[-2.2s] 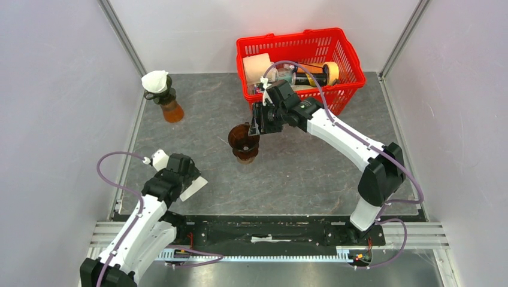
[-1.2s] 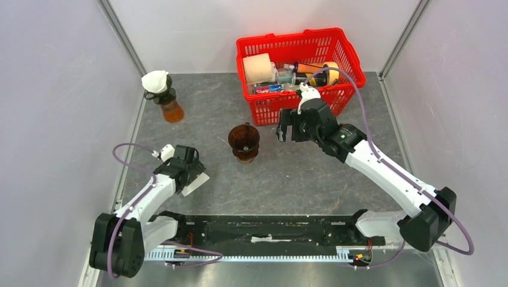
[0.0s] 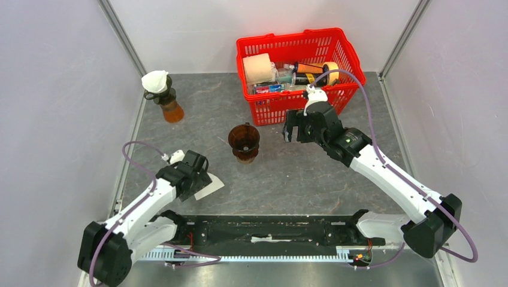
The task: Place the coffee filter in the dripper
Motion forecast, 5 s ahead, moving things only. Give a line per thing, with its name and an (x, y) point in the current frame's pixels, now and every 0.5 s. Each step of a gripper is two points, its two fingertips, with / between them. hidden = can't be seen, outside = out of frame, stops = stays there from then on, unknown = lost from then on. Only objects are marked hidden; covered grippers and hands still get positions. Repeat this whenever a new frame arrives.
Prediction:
white paper coffee filter: (208, 186) (208, 184) (206, 174) (218, 156) (262, 156) (269, 166) stops
robot's left gripper: (190, 194)/(206, 183) (193, 194)/(207, 185) (202, 185)/(202, 185) (215, 149)/(215, 149) (260, 163)/(260, 163) (265, 169)/(265, 169) stops
robot's right gripper: (284, 130)/(307, 128) (288, 128)/(311, 127) (289, 129)/(312, 127) (293, 133)/(316, 131) (286, 155)/(301, 144) (283, 169)/(292, 153) (280, 174)/(286, 156) (276, 169)/(285, 155) (284, 162)/(297, 149) (283, 167)/(294, 153) (274, 165)/(283, 151)

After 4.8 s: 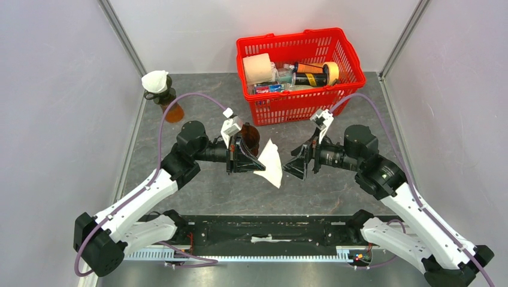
robot's right gripper: (280, 166)/(291, 153) (271, 160)/(277, 149) (270, 153)/(270, 153) (280, 161)/(287, 155) (283, 172)/(294, 157) (279, 174)/(290, 160) (276, 170)/(286, 158) (279, 167)/(290, 154) (281, 169)/(292, 155) (279, 171)/(289, 157) (277, 169)/(287, 156)

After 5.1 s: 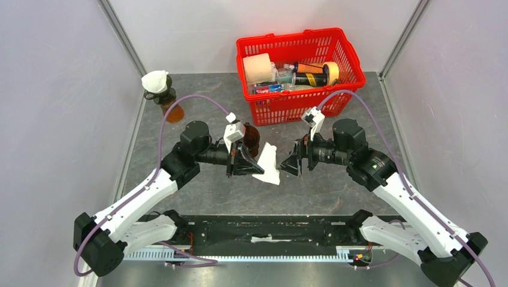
white paper coffee filter: (268, 165) (268, 165) (269, 167) (269, 167) (270, 167) (270, 167) (271, 168) (272, 168) (273, 165) (280, 157) (290, 148)
robot's left gripper: (264, 171)/(264, 171) (264, 171)/(264, 171) (264, 171)/(264, 171) (264, 171)/(264, 171) (264, 171)/(264, 171) (265, 171)/(265, 171) (265, 171)/(265, 171) (267, 172)/(267, 172) (267, 171)/(267, 171) (262, 144)/(269, 158) (285, 152)/(294, 164)
robot's right gripper: (277, 165)/(289, 153) (279, 164)/(292, 153) (285, 171)/(296, 155) (282, 171)/(293, 156) (281, 175)/(290, 159) (279, 172)/(288, 158) (277, 167)/(282, 158) (272, 168)/(273, 165) (274, 168)/(274, 168) (291, 152)/(291, 152) (291, 153)/(291, 153)

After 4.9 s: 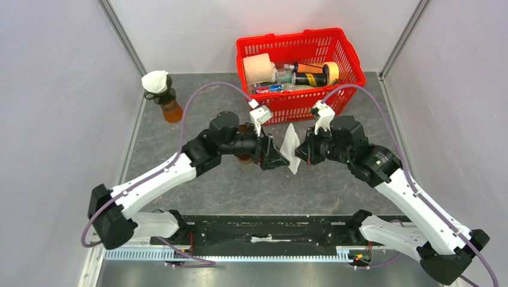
white paper coffee filter: (291, 148) (289, 147) (288, 147) (289, 147) (295, 151) (297, 148) (293, 148) (282, 141) (260, 133) (246, 134) (245, 135)
robot's left gripper: (280, 150)/(289, 162) (290, 152)/(298, 162) (286, 151)/(287, 152) (274, 149)/(274, 149) (289, 153)/(289, 153) (289, 152)/(289, 152) (286, 150)/(286, 150) (278, 145)/(278, 145) (243, 133)/(243, 133) (238, 142)/(238, 142) (234, 146)/(241, 144)
robot's right gripper: (293, 152)/(293, 152) (288, 154)/(288, 154) (291, 153)/(291, 153) (301, 148)/(301, 148) (295, 147)/(304, 145) (304, 144)/(321, 143) (301, 148)/(320, 146) (304, 143)/(326, 138) (297, 137)/(319, 135) (291, 129)/(314, 128) (277, 127)/(299, 123)

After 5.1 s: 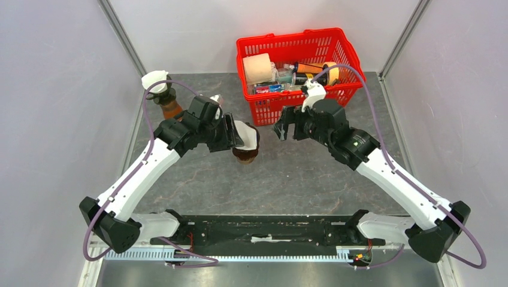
robot's left gripper: (230, 147)/(243, 143) (196, 137)/(217, 129) (190, 145)/(211, 137) (193, 144)/(214, 136) stops
robot's right gripper: (273, 126)/(295, 121) (243, 124)/(258, 116) (235, 139)/(246, 132) (240, 133)/(251, 126) (238, 134)/(249, 126) (240, 134)/(246, 130) (243, 134)/(249, 130) (243, 136)/(249, 133) (243, 141)/(247, 138) (244, 145)/(247, 142) (243, 146)/(246, 144)

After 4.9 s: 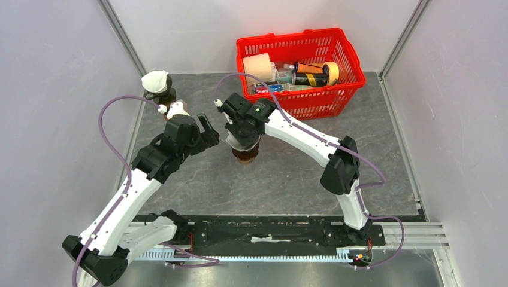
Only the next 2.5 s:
robot's left gripper: (196, 143)/(217, 134) (196, 143)/(217, 134) (200, 142)/(220, 133) (202, 141)/(222, 132) (186, 142)/(208, 132) (174, 153)/(194, 141)
robot's right gripper: (243, 146)/(247, 144) (243, 146)/(248, 142) (242, 141)/(248, 137) (239, 134)/(248, 127) (297, 110)/(323, 109) (353, 143)/(375, 156)

